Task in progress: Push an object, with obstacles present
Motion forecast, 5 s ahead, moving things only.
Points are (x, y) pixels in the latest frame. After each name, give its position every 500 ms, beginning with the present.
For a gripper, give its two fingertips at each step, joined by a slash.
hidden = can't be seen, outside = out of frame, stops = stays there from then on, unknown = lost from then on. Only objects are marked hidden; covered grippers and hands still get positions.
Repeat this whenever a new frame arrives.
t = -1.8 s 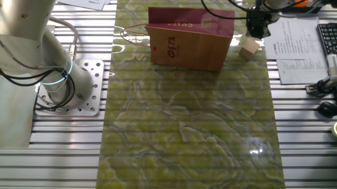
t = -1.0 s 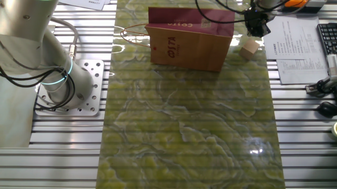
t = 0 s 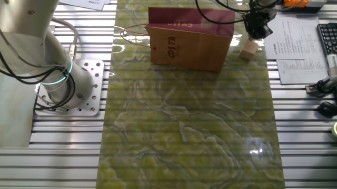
wooden cube: (249, 50) (247, 54) (246, 58) (246, 61) (245, 62) (245, 64) stops
gripper: (250, 41)/(250, 41) (249, 46)/(249, 46) (248, 49)/(248, 49) (247, 51)/(247, 51) (246, 53)/(246, 53) (242, 55)/(242, 55) (241, 56)/(241, 56) (246, 53)/(246, 53) (246, 53)/(246, 53) (246, 53)/(246, 53) (245, 55)/(245, 55)

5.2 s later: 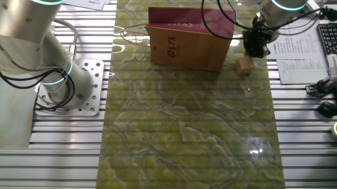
wooden cube: (245, 66) (246, 69) (246, 74) (245, 80) (245, 87) (245, 87) (245, 87) (245, 87) (244, 87) (242, 88) (241, 89)
gripper: (247, 57)/(247, 57) (246, 62)/(246, 62) (245, 66)/(245, 66) (244, 72)/(244, 72) (239, 78)/(239, 78) (242, 76)/(242, 76) (253, 69)/(253, 69) (254, 73)/(254, 73) (252, 77)/(252, 77) (246, 80)/(246, 80) (242, 80)/(242, 80)

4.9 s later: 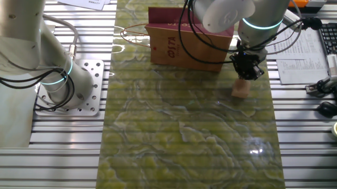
wooden cube: (241, 89) (241, 89) (241, 89) (241, 89) (241, 89) (241, 89) (242, 89) (242, 89) (239, 90) (235, 90) (232, 90)
gripper: (242, 80)/(242, 80) (243, 79)/(243, 79) (249, 75)/(249, 75) (251, 74)/(251, 74) (252, 73)/(252, 73) (253, 83)/(253, 83) (253, 90)/(253, 90) (254, 90)/(254, 90) (249, 92)/(249, 92) (247, 91)/(247, 91) (246, 90)/(246, 90)

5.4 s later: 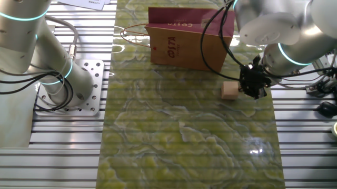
wooden cube: (230, 90) (223, 90) (216, 90) (210, 91) (207, 91) (205, 92) stops
gripper: (242, 91)/(242, 91) (235, 90)/(235, 90) (227, 90)/(227, 90) (220, 90)/(220, 90) (217, 90)/(217, 90) (215, 90)/(215, 90) (216, 90)/(216, 90) (215, 90)/(215, 90) (225, 90)/(225, 90) (223, 89)/(223, 89) (215, 91)/(215, 91)

